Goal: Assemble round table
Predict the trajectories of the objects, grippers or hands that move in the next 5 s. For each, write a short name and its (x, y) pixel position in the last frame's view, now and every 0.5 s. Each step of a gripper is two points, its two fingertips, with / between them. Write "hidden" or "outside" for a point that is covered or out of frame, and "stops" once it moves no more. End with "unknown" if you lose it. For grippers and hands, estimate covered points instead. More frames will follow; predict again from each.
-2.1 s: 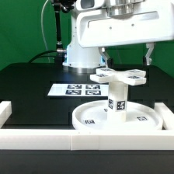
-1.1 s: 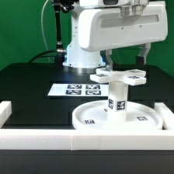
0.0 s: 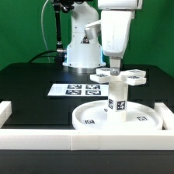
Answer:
gripper: (116, 74)/(117, 67) (119, 77)/(120, 70) (118, 81)/(120, 73) (118, 80)/(119, 74) (112, 80)/(120, 75) (110, 78)/(128, 76) (111, 76)/(131, 77) (110, 76)/(130, 79) (113, 77)/(126, 80) (117, 76)/(122, 81) (118, 76)/(119, 81)

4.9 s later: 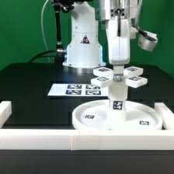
gripper: (118, 76)/(119, 81) (119, 71)/(122, 77) (117, 67)/(128, 71) (115, 67)/(141, 68) (110, 68)/(141, 67) (107, 70)/(138, 67) (109, 71)/(133, 66) (112, 72)/(127, 66) (118, 74)/(122, 68) (125, 75)/(120, 67) (122, 78)/(118, 70)

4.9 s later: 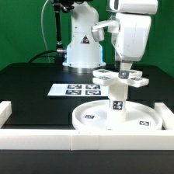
gripper: (123, 77)/(119, 70) (121, 81)/(117, 73) (120, 80)/(117, 74) (118, 79)/(118, 74) (111, 78)/(123, 75) (111, 76)/(129, 76) (110, 76)/(130, 77) (111, 75)/(128, 78) (113, 75)/(127, 78) (117, 75)/(122, 78) (118, 68)/(123, 73)

